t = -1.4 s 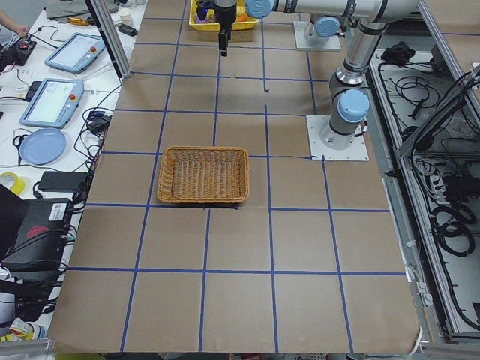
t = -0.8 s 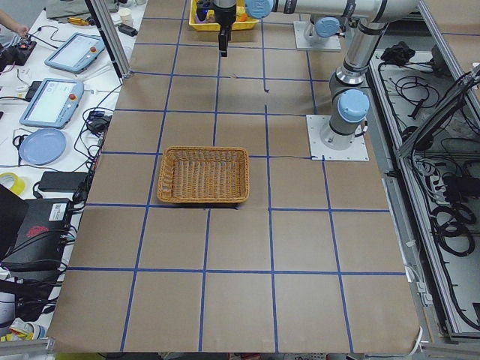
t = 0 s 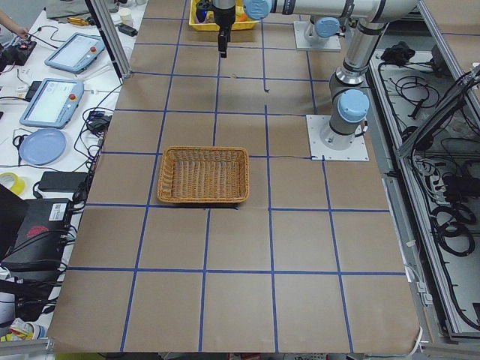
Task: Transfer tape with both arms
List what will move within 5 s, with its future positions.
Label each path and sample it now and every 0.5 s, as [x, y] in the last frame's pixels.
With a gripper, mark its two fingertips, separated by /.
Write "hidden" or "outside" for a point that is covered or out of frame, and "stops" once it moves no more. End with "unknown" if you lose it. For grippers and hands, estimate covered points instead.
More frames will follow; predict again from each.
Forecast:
robot's right gripper: outside outside outside outside outside outside [219, 6]/outside [218, 12]/[225, 5] [218, 17]/[224, 11] [220, 14]/[222, 13] [218, 8]/[220, 6]

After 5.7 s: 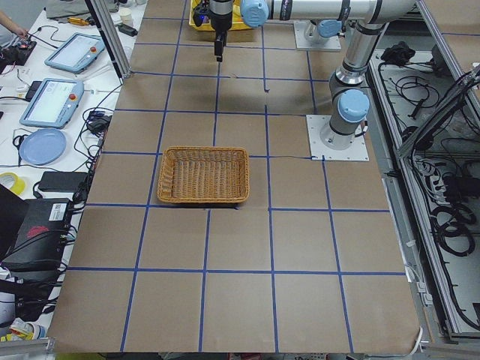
yellow tape roll: hidden [229, 42] [233, 55] [240, 77] [240, 81] stops
robot's left gripper: [220, 61]/[223, 47] [220, 62]/[223, 47] [220, 62]/[223, 47] [220, 62]/[223, 47] [220, 62]/[223, 47] [219, 62]/[223, 47] [221, 60]/[224, 45] [226, 65]/[229, 49] [234, 83]/[236, 68] [236, 92]/[238, 77] [235, 96]/[237, 82]
robot's right gripper: [216, 26]/[218, 24] [223, 50]/[225, 48] [229, 72]/[231, 70] [233, 83]/[236, 81] [236, 88]/[239, 85] [229, 85]/[239, 77] [218, 61]/[228, 53] [215, 26]/[221, 18] [220, 5]/outside outside outside

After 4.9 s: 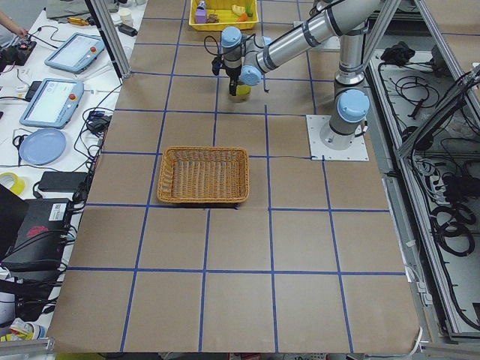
yellow tape roll: [240, 83] [239, 85] [233, 89] [227, 94] [225, 109] [231, 141] [222, 157] [214, 169] [210, 172] stops
robot's left gripper: [235, 95]/[237, 80] [237, 98]/[238, 88] [235, 94]/[236, 91] [224, 103]/[225, 100] [218, 123]/[219, 119] [223, 159]/[225, 155] [211, 177]/[213, 173] [207, 183]/[209, 179] [193, 185]/[201, 173] [191, 154]/[200, 138] [205, 110]/[209, 93]

